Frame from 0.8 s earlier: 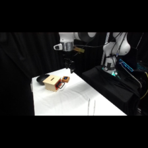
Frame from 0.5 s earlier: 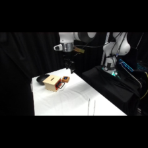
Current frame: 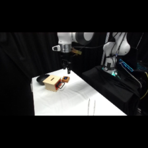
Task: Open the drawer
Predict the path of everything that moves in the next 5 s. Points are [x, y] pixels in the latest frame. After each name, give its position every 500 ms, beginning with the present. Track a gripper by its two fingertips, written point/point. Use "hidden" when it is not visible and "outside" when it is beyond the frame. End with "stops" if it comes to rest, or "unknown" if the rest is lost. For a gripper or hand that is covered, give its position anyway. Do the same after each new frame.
black robot gripper: [64, 69]/[69, 74] [63, 73]/[67, 78] [62, 77]/[66, 81] [61, 80]/[65, 85] [61, 83]/[65, 88] [61, 85]/[66, 90] [61, 87]/[66, 91] [61, 87]/[66, 92] [60, 87]/[65, 92] [61, 88]/[66, 93] [62, 89]/[68, 94]

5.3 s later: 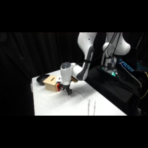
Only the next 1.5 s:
wooden drawer with red front: [55, 84] [59, 85] [63, 86] [63, 87]
black robot gripper: [63, 90]/[69, 95] [68, 91]/[74, 96] [72, 92]/[78, 97] [73, 91]/[80, 96]

